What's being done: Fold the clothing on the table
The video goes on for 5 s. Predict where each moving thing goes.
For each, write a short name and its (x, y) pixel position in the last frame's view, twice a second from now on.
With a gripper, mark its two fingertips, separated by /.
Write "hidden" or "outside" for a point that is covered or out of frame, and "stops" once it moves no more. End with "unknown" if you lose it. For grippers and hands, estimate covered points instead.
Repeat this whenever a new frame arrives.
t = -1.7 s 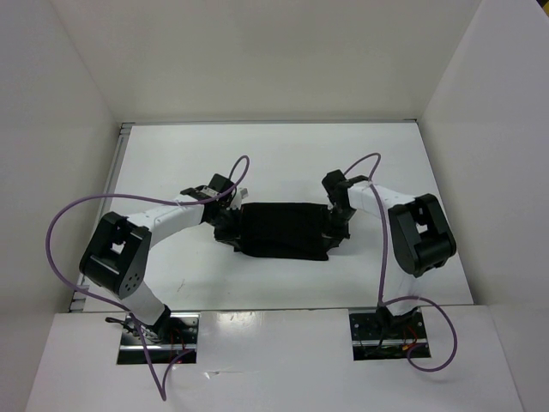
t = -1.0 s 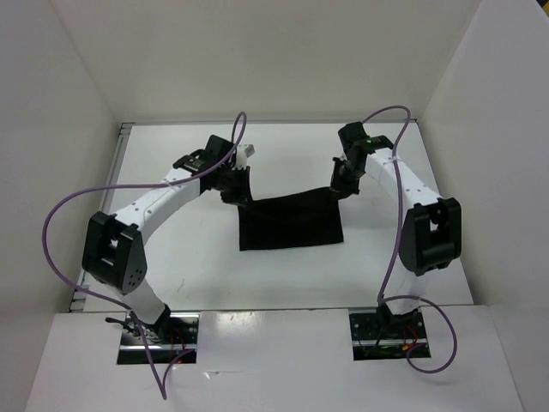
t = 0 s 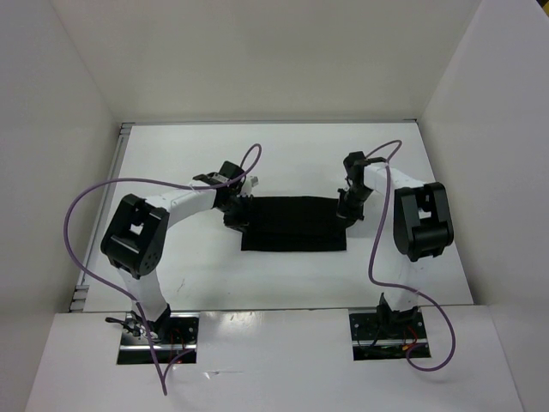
black cloth garment: (293, 224) (294, 227) (294, 230) (294, 233) (294, 233) (282, 230) (278, 229) (280, 230) (283, 230) (288, 228) (289, 225)
robot's left gripper: (251, 233)/(251, 233) (251, 226)/(251, 226) (248, 246)/(248, 246) (248, 231)/(255, 232) (263, 226)/(263, 226) (245, 211)/(245, 211) (254, 201)/(260, 201) (259, 209)/(265, 209) (267, 227)/(272, 227) (283, 239)/(288, 240) (285, 236)/(290, 237)
robot's right gripper: (338, 231)/(338, 231) (340, 222)/(340, 222) (343, 235)/(343, 235) (340, 219)/(343, 220) (330, 224)/(330, 224) (314, 229)/(314, 229) (313, 226)/(327, 228) (317, 237)/(324, 239) (324, 238)/(324, 238) (332, 224)/(332, 224) (325, 207)/(325, 207)

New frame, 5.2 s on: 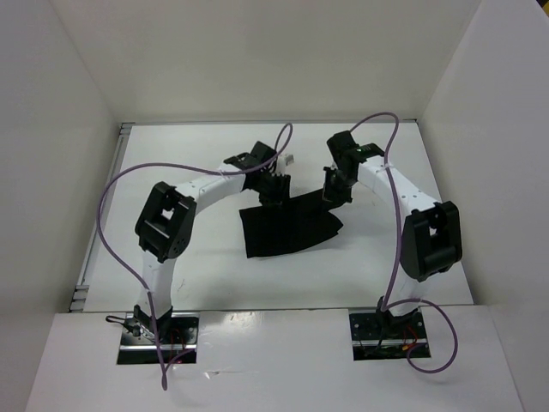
black cloth garment: (289, 225) (289, 226) (284, 225) (279, 225) (273, 225) (272, 225) (272, 226) stops
robot's left gripper: (285, 212)/(291, 213) (286, 203)/(289, 203) (289, 206)/(289, 206) (290, 205)/(290, 205) (253, 179)/(255, 179) (235, 217)/(235, 217) (248, 225)/(248, 225) (251, 226)/(251, 226) (243, 225)/(243, 225) (239, 195)/(239, 195) (258, 211)/(258, 211)
robot's right gripper: (325, 209)/(325, 209) (326, 211)/(326, 211) (324, 212)/(324, 212) (291, 198)/(291, 198) (289, 203)/(289, 203) (285, 206)/(285, 206) (267, 213)/(267, 213) (254, 219)/(254, 219) (242, 225)/(249, 225) (259, 182)/(261, 182) (272, 205)/(272, 205)

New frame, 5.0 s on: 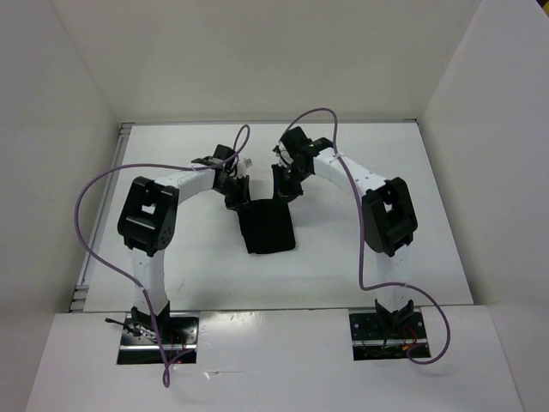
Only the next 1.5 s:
robot's left gripper: (254, 213)/(254, 213) (243, 201)/(243, 201) (222, 207)/(235, 208) (215, 221)/(232, 222)
robot's right gripper: (273, 207)/(273, 207) (279, 222)/(279, 222) (305, 177)/(322, 181) (308, 190)/(333, 195)

